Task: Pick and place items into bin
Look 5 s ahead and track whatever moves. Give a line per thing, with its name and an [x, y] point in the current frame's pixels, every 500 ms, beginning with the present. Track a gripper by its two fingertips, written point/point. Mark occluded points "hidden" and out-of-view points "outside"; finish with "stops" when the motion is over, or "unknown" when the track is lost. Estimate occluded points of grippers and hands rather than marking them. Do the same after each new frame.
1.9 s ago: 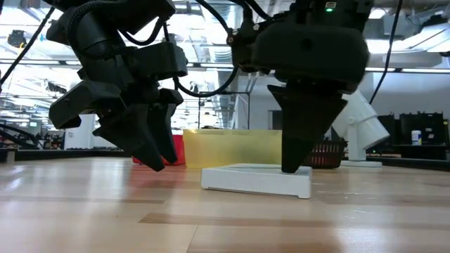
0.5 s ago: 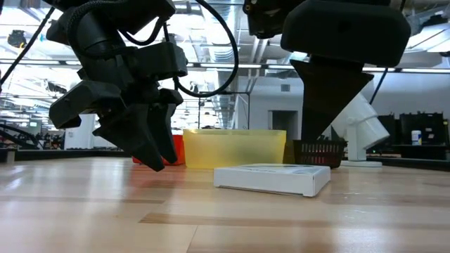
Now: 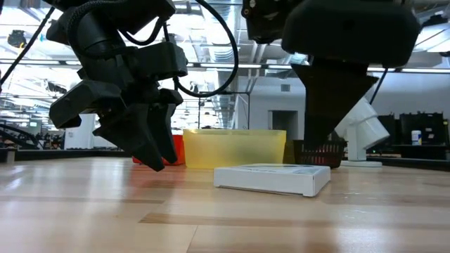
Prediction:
white card reader box: [272, 179] [272, 179] [297, 129] [252, 179] [252, 179] [252, 179] [253, 179] [255, 178] [256, 176] [269, 146] [255, 179]
robot's right gripper: [311, 150]/[312, 143] [323, 171]/[323, 163] [338, 197]/[336, 187] [336, 197]/[334, 187] [328, 184]/[327, 174] [306, 156]/[306, 148] [304, 170]/[304, 161] [308, 180]/[309, 171] [311, 184]/[311, 174] [323, 192]/[322, 182] [321, 191]/[320, 180]

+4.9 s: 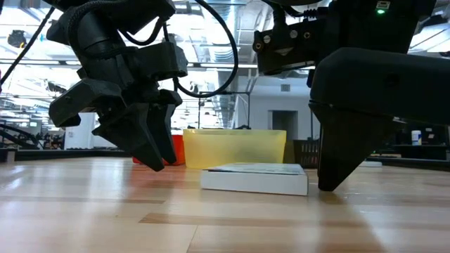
white card reader box: [255, 179] [255, 179] [255, 179] [255, 179] [257, 179] [262, 179] [256, 176] [250, 173] [243, 165] [235, 155] [226, 145]
robot's left gripper: [172, 164]/[160, 171] [196, 147]/[184, 151] [186, 158]/[172, 163] [190, 159]/[177, 163] [220, 193]/[208, 200] [231, 182]/[218, 189] [232, 175]/[217, 181] [228, 172]/[212, 179] [223, 173]/[206, 180] [221, 173]/[205, 180] [218, 174]/[201, 181]
robot's right gripper: [322, 191]/[321, 181] [319, 190]/[318, 179] [314, 188]/[313, 178] [308, 187]/[307, 178] [309, 188]/[308, 179] [299, 182]/[298, 173] [290, 175]/[290, 167] [290, 173]/[289, 165] [273, 145]/[272, 140] [263, 134]/[263, 129] [255, 129]/[254, 123]

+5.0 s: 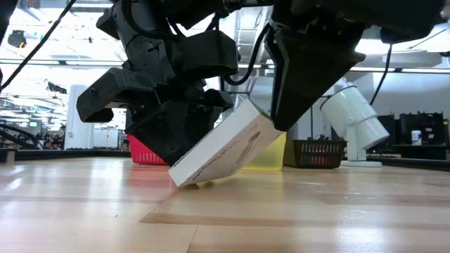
white card reader box: [226, 145] [229, 142] [231, 140] [233, 137] stops
robot's left gripper: [218, 174]/[201, 181] [232, 166]/[217, 173] [231, 167]/[216, 173] [229, 168]/[214, 175] [229, 168]/[213, 175] [224, 171]/[208, 178] [214, 162]/[199, 170] [198, 119]/[182, 122] [184, 69]/[169, 65] [203, 18]/outside [216, 6]/outside
robot's right gripper: [255, 129]/[254, 123] [235, 112]/[237, 105] [240, 111]/[241, 103] [246, 108]/[246, 100] [246, 107]/[246, 95] [258, 112]/[254, 96] [254, 113]/[249, 97] [255, 112]/[249, 96] [296, 57]/[285, 45] [375, 55]/[354, 48] outside

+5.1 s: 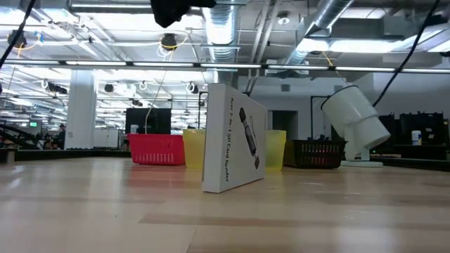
white card reader box: [235, 138] [235, 138] [235, 138] [235, 138] [235, 138] [235, 138] [235, 138] [231, 138] [220, 139] [213, 139] [201, 102]
robot's left gripper: [216, 6]/outside [218, 50]/[225, 27] [236, 61]/[248, 44] [237, 77]/[251, 62] [232, 96]/[246, 84] [232, 95]/[246, 81] [243, 92]/[260, 73] [244, 98]/[262, 81] [224, 139]/[240, 131] [219, 143]/[226, 140] [199, 116]/[200, 115]

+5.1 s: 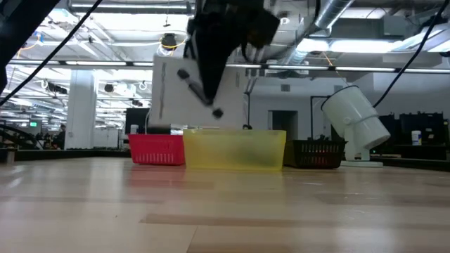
white card reader box: [198, 93] [214, 70] [206, 75] [197, 85] [188, 99] [178, 113] [173, 129] [171, 136] stops
robot's left gripper: [201, 101]/[203, 100] [217, 73]/[220, 73] [207, 76]/[210, 76] [190, 94]/[194, 94] [165, 115]/[168, 116] [176, 119]/[179, 120] [173, 118]/[182, 120] [162, 104]/[172, 107] [156, 37]/[166, 36] outside [146, 24]/[150, 18]

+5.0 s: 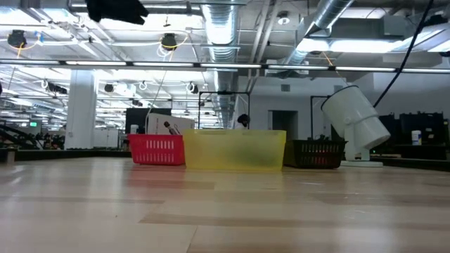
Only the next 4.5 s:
robot's left gripper: [146, 24]/[150, 18] [143, 44]/[141, 35] [132, 49]/[126, 38] [127, 50]/[119, 41] [127, 52]/[119, 43] [127, 55]/[119, 47] [118, 96]/[108, 94] [115, 104]/[104, 104] stops
robot's right gripper: outside outside [301, 18]/[300, 22] [313, 64]/[313, 67] [328, 78]/[325, 82] [330, 114]/[329, 117] [331, 120]/[330, 123] stops

